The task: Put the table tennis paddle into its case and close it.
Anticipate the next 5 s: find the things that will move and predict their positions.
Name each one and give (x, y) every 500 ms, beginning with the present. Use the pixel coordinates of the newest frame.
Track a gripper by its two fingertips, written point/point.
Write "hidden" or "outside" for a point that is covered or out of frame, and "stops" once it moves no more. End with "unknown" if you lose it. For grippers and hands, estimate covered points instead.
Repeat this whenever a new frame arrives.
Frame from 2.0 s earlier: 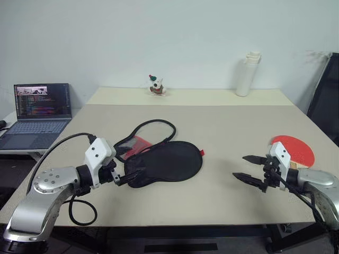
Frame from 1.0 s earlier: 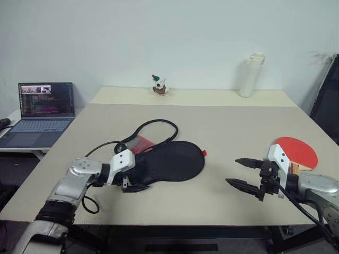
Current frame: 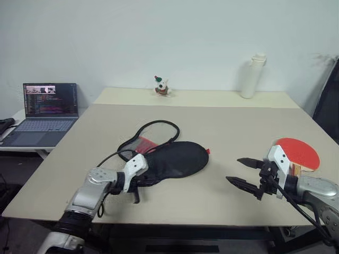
red and black paddle case: (163, 155) (182, 144) (183, 145) (183, 145) (183, 145) (181, 143) (190, 148) (203, 152) (207, 152) (212, 153) (211, 153)
green plush zipper charm: hidden hidden hidden hidden hidden hidden (168, 142) (176, 141) (180, 141) (184, 140) (184, 140)
left gripper: (157, 178)/(160, 181) (199, 160)/(200, 162) (188, 153)/(194, 162) (151, 144)/(161, 155) (138, 142)/(150, 153) (139, 141)/(151, 152) (150, 139)/(162, 151) (164, 137)/(175, 152) (169, 138)/(179, 153) (174, 139)/(183, 154) (175, 139)/(184, 154)
right gripper: (237, 160)/(226, 177) (243, 156)/(231, 174) (240, 152)/(228, 168) (225, 151)/(210, 158) (207, 148)/(197, 160) (191, 155)/(189, 157) (213, 159)/(211, 160) (235, 157)/(232, 161) (250, 146)/(243, 156) (264, 135)/(254, 151) (281, 144)/(267, 153)

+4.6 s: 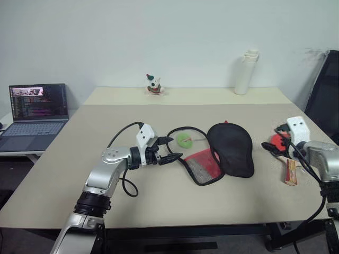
red table tennis paddle: (292, 156) (290, 155) (287, 152) (281, 139) (246, 133) (229, 141) (230, 143) stops
left gripper: (174, 139)/(183, 154) (176, 139)/(185, 155) (176, 140)/(185, 155) (171, 141)/(180, 157) (167, 144)/(177, 159) (167, 143)/(176, 159) (167, 144)/(176, 160) (166, 145)/(176, 161) (171, 146)/(178, 159) (186, 142)/(190, 149) (192, 139)/(194, 140)
right gripper: (274, 130)/(261, 144) (282, 147)/(269, 155) (287, 159)/(276, 162) (284, 150)/(277, 151) (250, 147)/(245, 148) (233, 155)/(228, 156) (234, 153)/(226, 155) (235, 148)/(223, 151) (240, 139)/(222, 148) (249, 145)/(232, 154) (256, 152)/(239, 162)

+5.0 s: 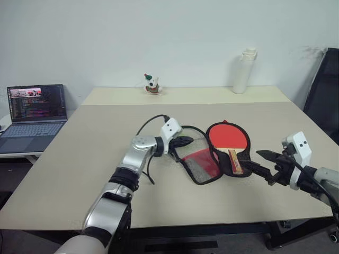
red and black paddle case: (211, 153) (212, 153) (215, 152) (225, 147) (233, 145) (231, 148) (230, 148) (221, 150) (209, 152) (191, 170) (195, 179)
red table tennis paddle: (230, 144) (230, 144) (230, 144) (230, 144) (230, 144) (230, 144) (229, 144) (220, 145) (208, 148) (190, 163) (194, 171)
green plush zipper charm: hidden hidden (184, 140) hidden (184, 140) (184, 140) (184, 140) (180, 140) (174, 140) (166, 142) (168, 147)
left gripper: (192, 139)/(194, 140) (184, 147)/(186, 149) (183, 151)/(184, 153) (205, 136)/(206, 138) (222, 126)/(223, 128) (194, 130)/(195, 131) (178, 133)/(179, 135) (170, 147)/(170, 149) (159, 169)/(159, 170) (159, 177)/(159, 179) (160, 180)/(160, 182)
right gripper: (256, 152)/(239, 162) (252, 152)/(237, 163) (251, 153)/(237, 164) (262, 152)/(246, 163) (276, 147)/(259, 156) (266, 143)/(249, 148) (254, 151)/(240, 153) (237, 155)/(227, 157) (217, 159)/(215, 161) (199, 177)/(197, 179) (204, 185)/(202, 188)

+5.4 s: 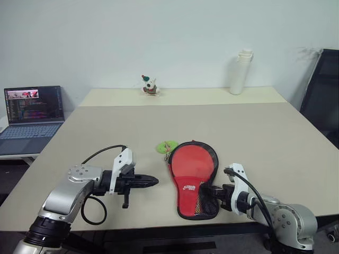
green plush zipper charm: (168, 147) (168, 147) (168, 147) (168, 147) (168, 146) (169, 145) (171, 142) (183, 130) (206, 130) hidden (224, 149)
left gripper: (158, 180)/(158, 182) (159, 175)/(159, 177) (157, 163)/(158, 165) (151, 147)/(157, 152) (152, 135)/(166, 143) (162, 144)/(172, 151) (170, 143)/(171, 145) (182, 130)/(184, 132) (209, 133)/(210, 135) (224, 141)/(226, 146) (220, 128)/(229, 145)
right gripper: (202, 187)/(201, 189) (210, 178)/(201, 184) (208, 164)/(194, 174) (192, 162)/(178, 174) (193, 163)/(178, 176) (192, 162)/(178, 174) (193, 159)/(180, 170) (192, 164)/(178, 175) (191, 172)/(177, 183) stops

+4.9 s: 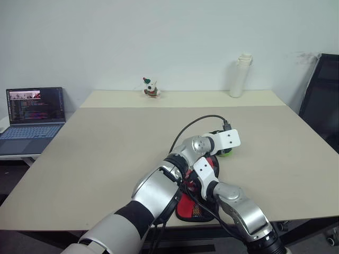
red and black paddle case: (195, 181) (195, 181) (195, 181) (195, 181) (195, 181) (197, 181) (200, 182) (203, 183) stops
red table tennis paddle: (194, 173) (194, 173) (194, 173) (194, 173) (194, 173) (196, 173) (199, 174) (202, 175) stops
green plush zipper charm: (225, 150) (221, 149) (221, 149) (221, 149) (220, 148) (228, 150) (241, 170) (245, 204) (236, 227) (228, 243) (223, 244)
left gripper: (224, 133)/(231, 150) (205, 116)/(217, 130) (189, 123)/(199, 135) (193, 148)/(200, 162) (192, 151)/(199, 165) (194, 152)/(202, 166) (198, 153)/(205, 168) (204, 154)/(211, 169) (205, 154)/(213, 168) stops
right gripper: (192, 172)/(178, 183) (199, 170)/(184, 183) (226, 150)/(212, 162) (234, 131)/(221, 142) (228, 139)/(220, 149) (233, 148)/(230, 151) (246, 170)/(244, 171) (247, 205)/(245, 207) (239, 233)/(237, 235) (237, 246)/(235, 248) (225, 231)/(222, 247)

